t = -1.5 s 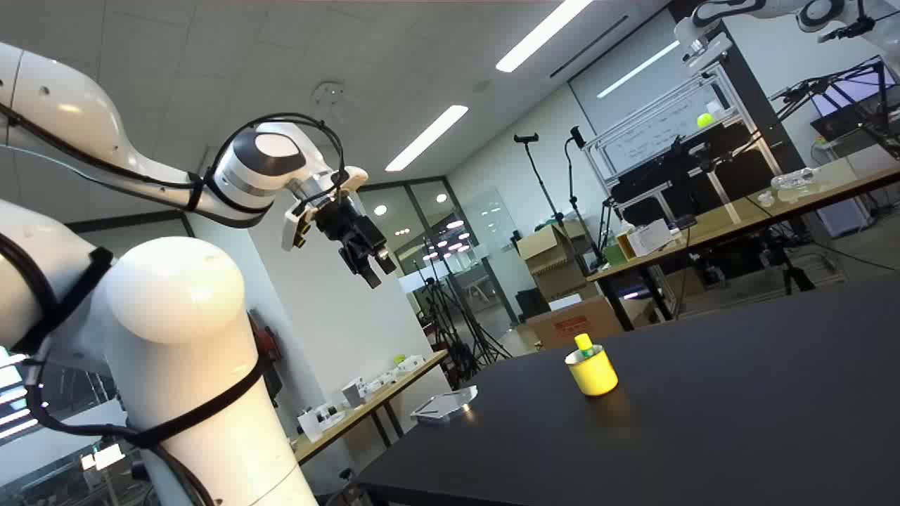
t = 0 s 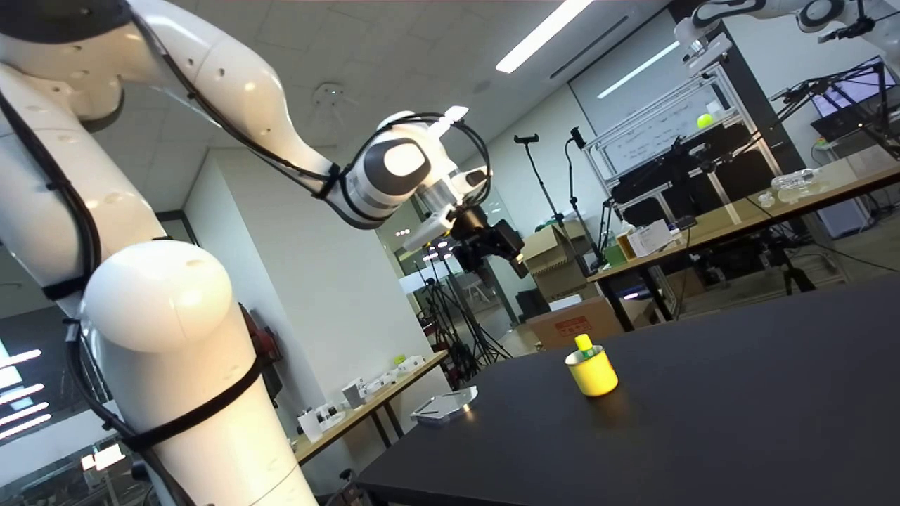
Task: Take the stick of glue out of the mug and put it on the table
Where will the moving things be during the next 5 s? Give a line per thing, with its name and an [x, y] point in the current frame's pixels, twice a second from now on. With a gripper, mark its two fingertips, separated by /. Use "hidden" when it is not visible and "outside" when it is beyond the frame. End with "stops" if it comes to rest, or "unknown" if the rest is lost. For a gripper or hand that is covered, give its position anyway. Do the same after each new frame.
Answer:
green and yellow glue stick: [591, 361] [591, 361] [591, 361] [591, 361] [591, 361] [591, 361] [590, 361] [588, 359] [580, 338] [575, 329] [581, 353]
black robot gripper: [515, 275]/[525, 275] [532, 282]/[553, 279] [548, 288]/[582, 282] [546, 288]/[589, 278] [546, 308]/[586, 294] [556, 328]/[596, 318] [565, 340]/[599, 333] [571, 340]/[592, 335] [567, 321]/[582, 317] [561, 312]/[577, 308] [564, 333]/[581, 328]

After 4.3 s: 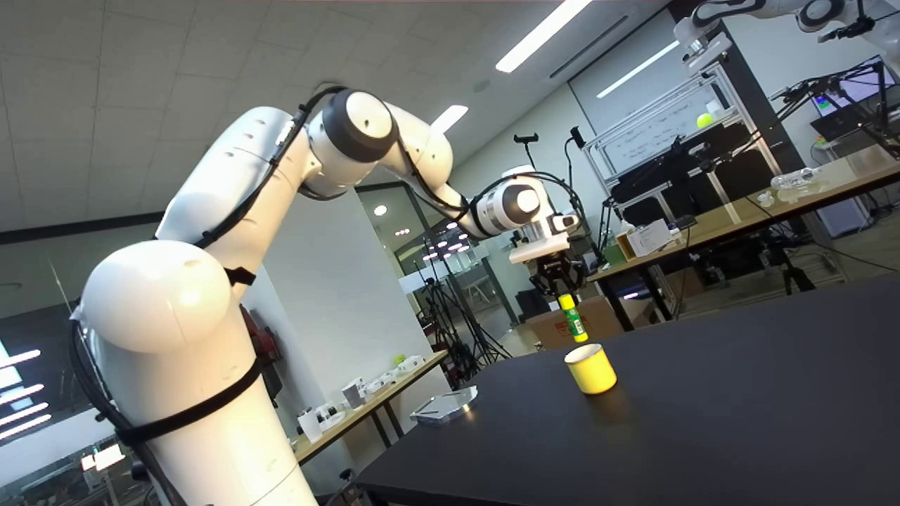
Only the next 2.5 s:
green and yellow glue stick: [572, 318] [578, 342] [584, 366] [591, 382] [598, 393] [606, 404]
black robot gripper: [560, 302]/[575, 298] [563, 323]/[579, 318] [566, 344]/[583, 339] [571, 360]/[590, 354] [579, 371]/[598, 366] [586, 383]/[606, 377]

